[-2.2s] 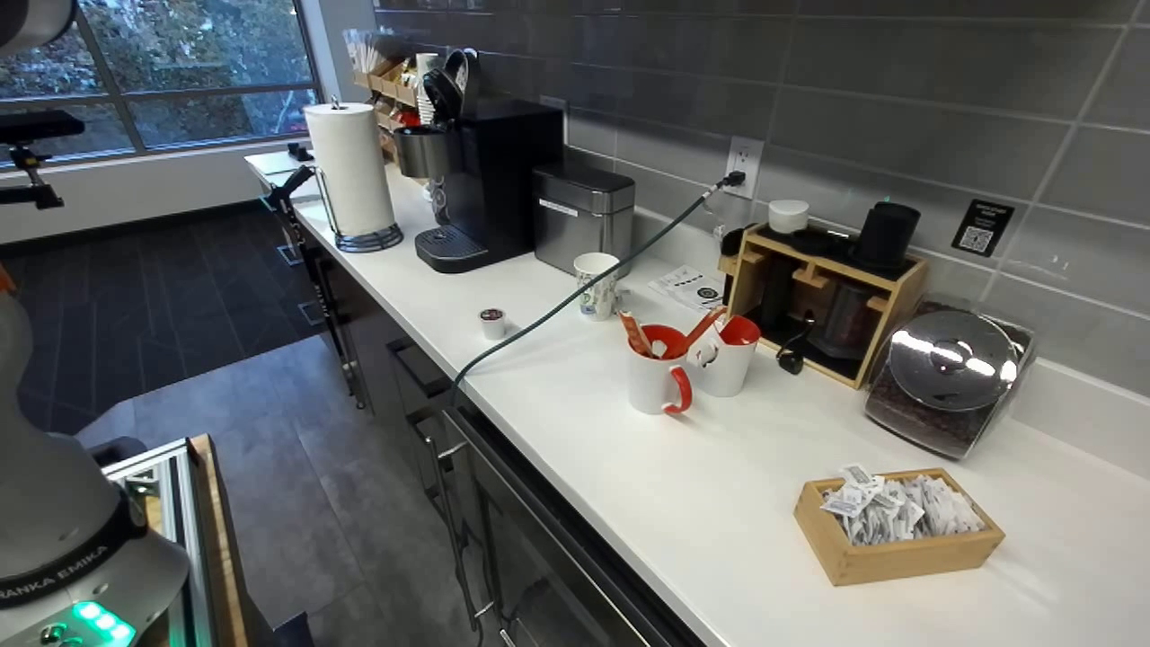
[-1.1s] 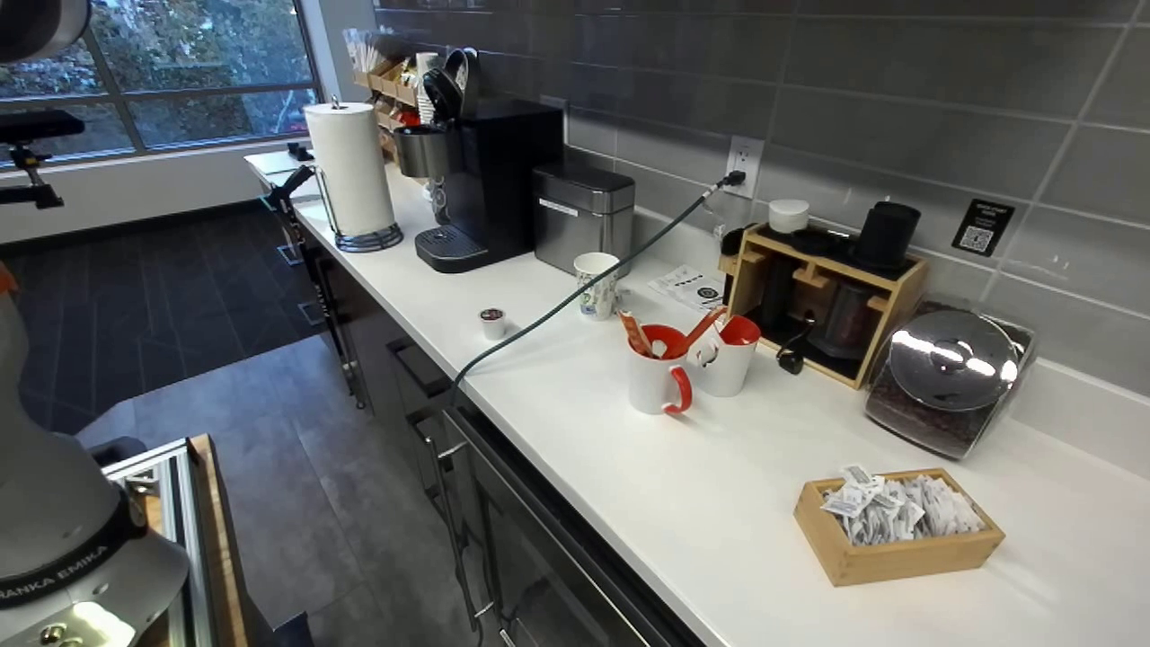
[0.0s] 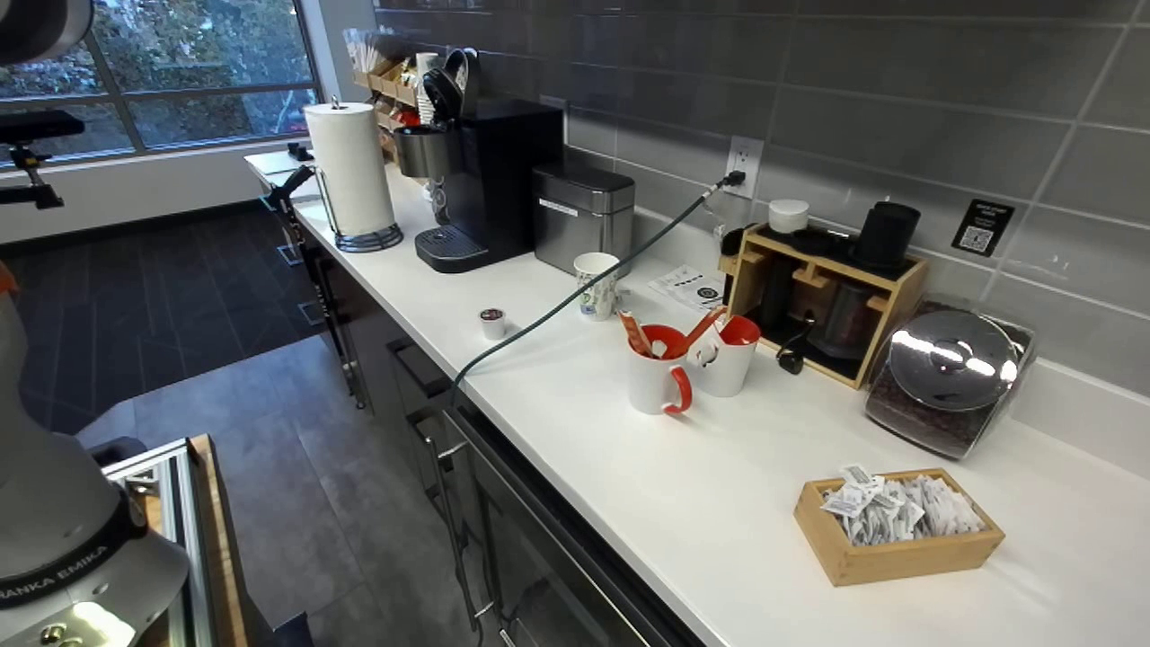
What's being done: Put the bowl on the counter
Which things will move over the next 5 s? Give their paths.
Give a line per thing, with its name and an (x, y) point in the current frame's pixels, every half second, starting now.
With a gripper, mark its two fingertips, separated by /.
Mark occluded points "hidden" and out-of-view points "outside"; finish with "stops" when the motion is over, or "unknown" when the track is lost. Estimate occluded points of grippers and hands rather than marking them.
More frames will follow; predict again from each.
patterned paper bowl: hidden hidden hidden hidden hidden hidden hidden (492, 46) (485, 92) (478, 139) (470, 190)
gripper: outside outside outside outside outside outside outside (500, 63)/(501, 59) (468, 148)/(469, 145) (466, 150)/(467, 147) (459, 202)/(460, 199)

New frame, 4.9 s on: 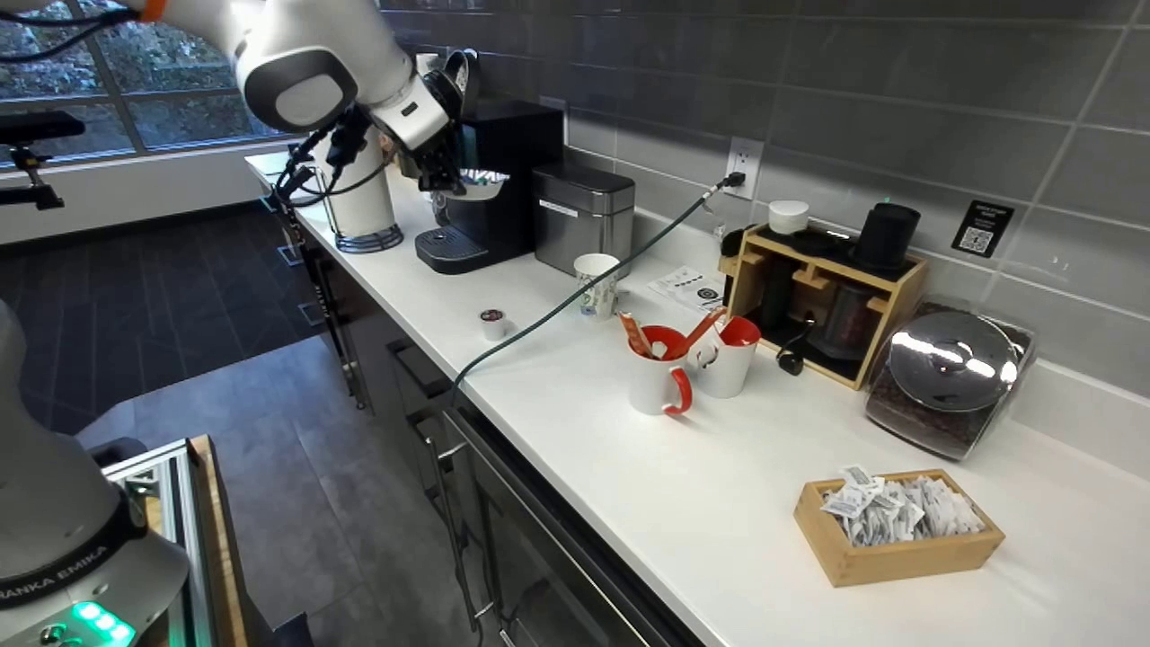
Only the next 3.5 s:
patterned paper bowl: (471, 183) (468, 231) (480, 246) (499, 244) (503, 264) (503, 284) stops
gripper: (461, 194)/(462, 190) (459, 245)/(460, 242) (469, 258)/(470, 255) (489, 260)/(491, 257) (488, 280)/(489, 277) (484, 308)/(490, 299) (470, 296)/(490, 266) (432, 292)/(447, 251)

